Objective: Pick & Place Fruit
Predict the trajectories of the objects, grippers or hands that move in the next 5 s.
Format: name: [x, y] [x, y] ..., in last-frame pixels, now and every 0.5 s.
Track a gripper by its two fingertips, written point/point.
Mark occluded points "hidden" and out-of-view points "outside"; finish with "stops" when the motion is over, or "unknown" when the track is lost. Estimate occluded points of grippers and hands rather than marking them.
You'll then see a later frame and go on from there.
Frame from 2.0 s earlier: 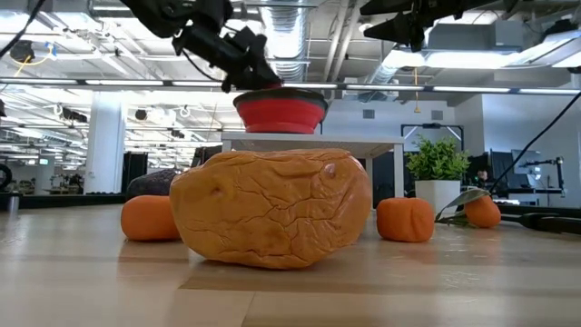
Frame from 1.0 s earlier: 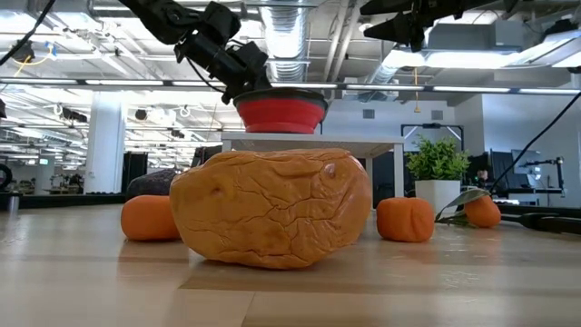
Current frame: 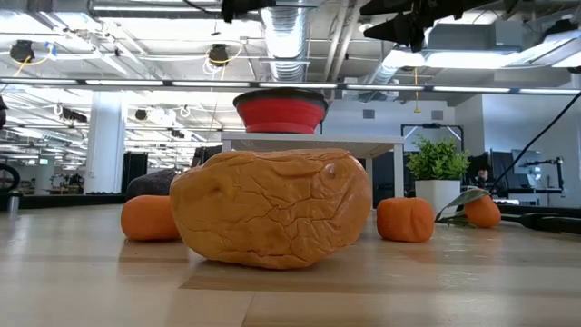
small orange mandarin: [153, 218] [153, 218] [153, 218] [153, 218] [153, 218] [153, 218] [153, 218] [156, 218] [164, 218] [169, 217] [172, 217]
robot's left gripper: [276, 2]/outside outside [273, 35]/[269, 13] [243, 36]/[218, 5] [219, 108]/[180, 85] [210, 148]/[161, 133] [194, 195]/[132, 189] [195, 212]/[129, 210] [198, 220]/[137, 221] [211, 213]/[144, 214] [221, 219]/[153, 222]

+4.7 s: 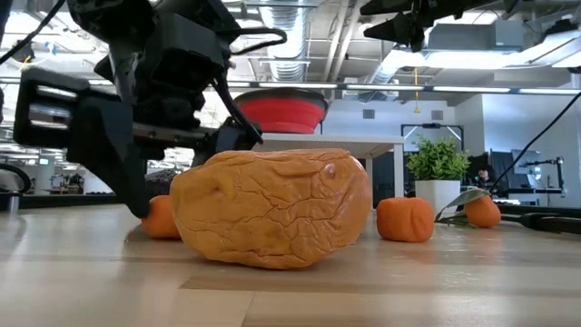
small orange mandarin: [171, 217] [174, 217] [176, 217] [238, 126] [251, 58] [248, 0] [267, 39] [276, 75] hidden hidden hidden
robot's left gripper: [221, 213]/[147, 216] [218, 219]/[155, 222] [215, 219]/[157, 222] [257, 139]/[225, 140] [269, 3]/outside outside [268, 44]/[277, 34] [278, 86]/[288, 79] [278, 100]/[288, 94] [276, 105]/[287, 99] [273, 88]/[286, 78]

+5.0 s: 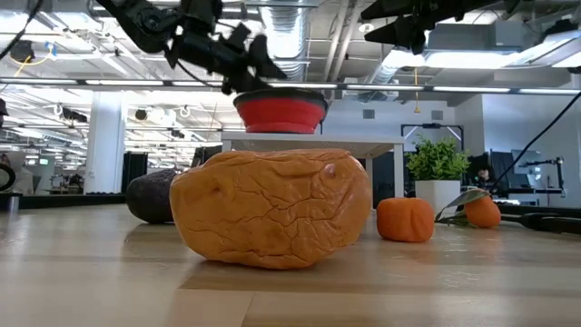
robot's left gripper: [273, 88]/[286, 78] [260, 15]/outside [267, 27]/[263, 1] [238, 95]/[229, 76] [215, 143]/[226, 139] [209, 186]/[230, 178] [214, 183]/[237, 174] [220, 203]/[244, 195] [219, 210]/[242, 204] [222, 209]/[240, 204] [228, 209]/[244, 202]

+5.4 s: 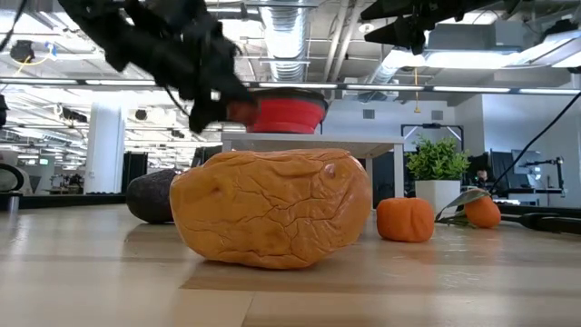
reddish round fruit: [242, 110] [246, 10] hidden hidden hidden hidden hidden hidden hidden hidden hidden
robot's left gripper: [254, 124]/[258, 106] [256, 18]/[258, 1] [254, 50]/[262, 39] [263, 93]/[273, 86] [264, 95]/[274, 90] [264, 95]/[275, 89] [266, 69]/[278, 58] [269, 7]/outside [274, 5]/outside [274, 15]/outside [272, 42]/[273, 20]
robot's right gripper: [359, 18]/[363, 38] [359, 18]/[363, 38] [359, 19]/[363, 39] [359, 22]/[363, 41] [359, 22]/[363, 41] [359, 22]/[363, 41] [359, 22]/[363, 41] [359, 22]/[363, 41] [359, 22]/[363, 41] [371, 13]/[375, 32] [379, 22]/[383, 41]

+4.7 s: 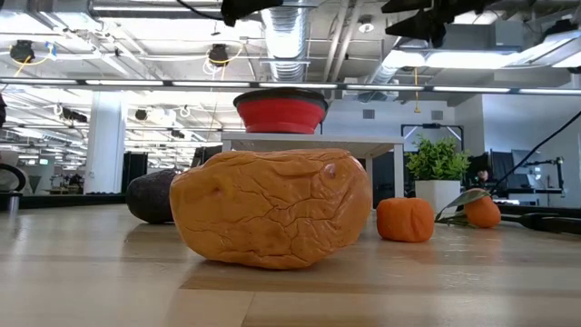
robot's left gripper: outside [256, 57]/[252, 36] [226, 88]/[214, 72] [202, 116]/[188, 100] [198, 119]/[182, 105] [188, 153]/[170, 143] [184, 183]/[156, 178] [192, 204]/[163, 205] [193, 205]/[164, 205] [201, 202]/[174, 202] [205, 189]/[166, 180]
robot's right gripper: [380, 12]/[383, 31] [373, 32]/[377, 49] [360, 48]/[362, 67] [419, 13]/[411, 34] [460, 5]/[449, 30] stops

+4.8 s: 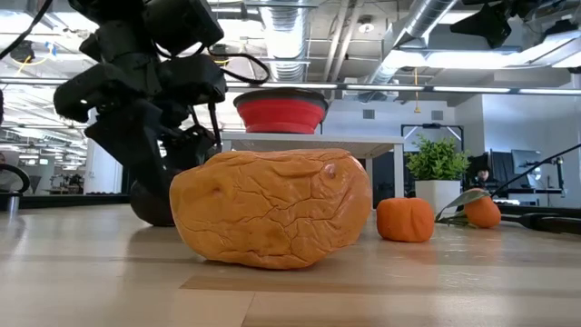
dark avocado: [163, 197] [163, 197] [163, 197] [166, 197] [168, 197] [170, 197] [172, 197] [172, 196] [180, 173] [221, 68] [245, 15]
robot's left gripper: [198, 202]/[164, 197] [216, 154]/[175, 134] [206, 164]/[166, 144] [190, 195]/[151, 195] [182, 210]/[142, 216] [184, 209]/[147, 213] [192, 221]/[148, 226] [194, 217]/[163, 220] [197, 209]/[172, 208] [243, 87]/[244, 71] [258, 25]/[268, 10]

